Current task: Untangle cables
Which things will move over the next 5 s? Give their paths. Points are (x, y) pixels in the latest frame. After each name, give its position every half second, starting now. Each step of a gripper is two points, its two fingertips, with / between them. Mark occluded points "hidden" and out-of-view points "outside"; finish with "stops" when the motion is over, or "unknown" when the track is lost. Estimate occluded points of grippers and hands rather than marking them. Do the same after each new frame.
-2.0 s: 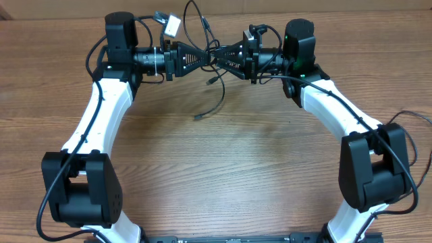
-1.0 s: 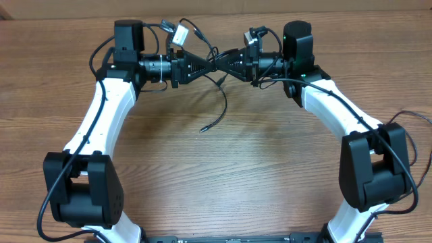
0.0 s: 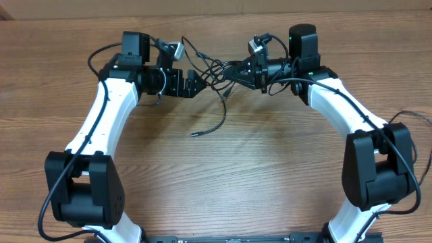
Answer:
coiled black cable: (213, 84) (219, 84) (218, 88) (197, 101) (192, 107) (195, 114) (202, 130) stops
thin black USB cable: (209, 67) (216, 63) (218, 67) (200, 71) (198, 71) (204, 76) (213, 92) (220, 97) stops
robot's left gripper: (182, 83)/(206, 85) (214, 77)/(220, 88) (226, 79)/(226, 80) (185, 80)/(185, 80) (185, 84)/(185, 84) (192, 104)/(193, 104) (206, 134)/(206, 134) (206, 126)/(208, 126) stops
robot's right gripper: (226, 76)/(226, 76) (230, 76)/(230, 76) (232, 76)/(232, 76) (233, 79)/(233, 79) (234, 80)/(235, 83) (239, 91)/(243, 92) (235, 101)/(241, 101) (228, 109)/(236, 106) (217, 111)/(225, 104) (213, 104)/(222, 96) (223, 108)/(230, 101)

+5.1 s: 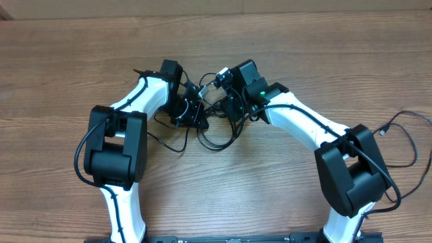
coiled black cable: (203, 130) (202, 130) (200, 122) (198, 117) stops
thin black USB cable: (220, 98) (222, 100) (223, 92) (237, 102) (239, 103) (236, 102) (231, 99) (223, 97) (223, 95) (227, 89) (232, 82)
robot's left gripper: (206, 126)/(208, 126) (204, 127)/(206, 127) (198, 120)/(200, 120) (192, 117)/(194, 117) (191, 117)/(194, 117) stops
robot's right gripper: (223, 107)/(230, 101) (230, 109)/(230, 109) (230, 98)/(230, 98) (271, 79)/(271, 79) (253, 93)/(253, 93) (250, 94)/(260, 93) (248, 94)/(263, 94) (231, 100)/(247, 100) (226, 77)/(242, 78) (221, 88)/(222, 88) (230, 77)/(230, 77)

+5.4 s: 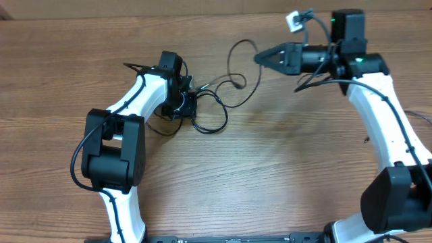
coiled black cable: (196, 115) (201, 114) (205, 114) stops
thin black USB cable: (236, 76) (277, 84) (318, 91) (347, 99) (348, 107) (348, 110) (356, 128) (351, 128) (351, 128) (376, 137) (381, 138)
black cable with silver plug: (406, 151) (406, 151) (406, 151) (406, 151) (406, 151) (406, 151) (406, 151) (406, 151) (406, 151) (411, 162) (414, 167)
robot's left gripper: (189, 116)/(195, 115) (188, 116)/(195, 115) (188, 116)/(195, 115) (188, 116)/(197, 115) (188, 116)/(198, 115) (188, 116)/(196, 116) (188, 116)/(196, 116) (188, 116)/(197, 116) (188, 116)/(196, 116) (187, 116)/(197, 116) (183, 106)/(204, 104)
robot's right gripper: (259, 58)/(259, 58) (348, 46)/(348, 46) (396, 53)/(396, 53) (391, 86)/(394, 91) (357, 75)/(378, 93) (339, 87)/(365, 101) (367, 99)/(389, 119) (308, 87)/(330, 101) (315, 110)/(319, 111) (365, 118)/(370, 121) (332, 101)/(338, 105)

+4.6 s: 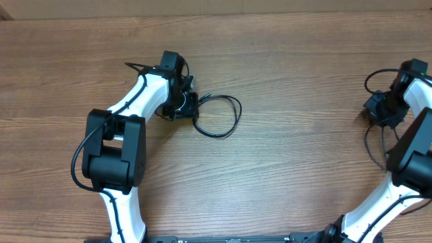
coiled black cable: (208, 114) (207, 109) (201, 97) (201, 97) (201, 97) (202, 97) (201, 97) (200, 97) (211, 96) (229, 107) (229, 107)
robot's left gripper: (187, 116)/(198, 116) (184, 93)/(205, 91) (169, 86)/(196, 78) (128, 87)/(147, 68) (105, 95)/(131, 79) stops
robot's right gripper: (365, 116)/(370, 120) (319, 99)/(325, 103) (251, 95)/(258, 97) (194, 109)/(203, 107) (206, 108)/(219, 106) (231, 112)/(249, 114) (214, 100)/(231, 98) (226, 96)/(230, 96) (233, 80)/(233, 80) (232, 91)/(253, 83) (205, 94)/(220, 91)

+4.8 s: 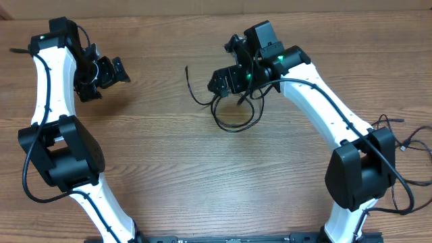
coiled black cable: (229, 107) (229, 107) (229, 107) (227, 95) (225, 83) (269, 64) (285, 74) (284, 83) (283, 85) (280, 87) (282, 91)
robot's right gripper: (211, 88)/(235, 81) (202, 106)/(218, 103) (208, 110)/(219, 108) (219, 103)/(219, 103) (218, 82)/(218, 82) (322, 24)/(322, 24) (325, 34)/(326, 35) (264, 52)/(278, 51) (244, 71)/(261, 69) (246, 71)/(247, 71) (273, 79)/(274, 80)

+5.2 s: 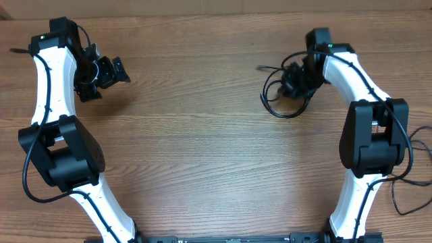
coiled black cable: (284, 93) (283, 97) (283, 97) (283, 96) (299, 88) (327, 74) (367, 84) (392, 93) (389, 93) stops
robot's right gripper: (280, 94)/(282, 96) (279, 105)/(290, 115) (292, 105)/(307, 114) (298, 112)/(303, 115) (298, 100)/(298, 100) (332, 73)/(332, 73) (396, 92)/(396, 92) (403, 83)/(415, 97) (398, 73)/(418, 99) (363, 59)/(387, 77) (375, 39)/(399, 57)

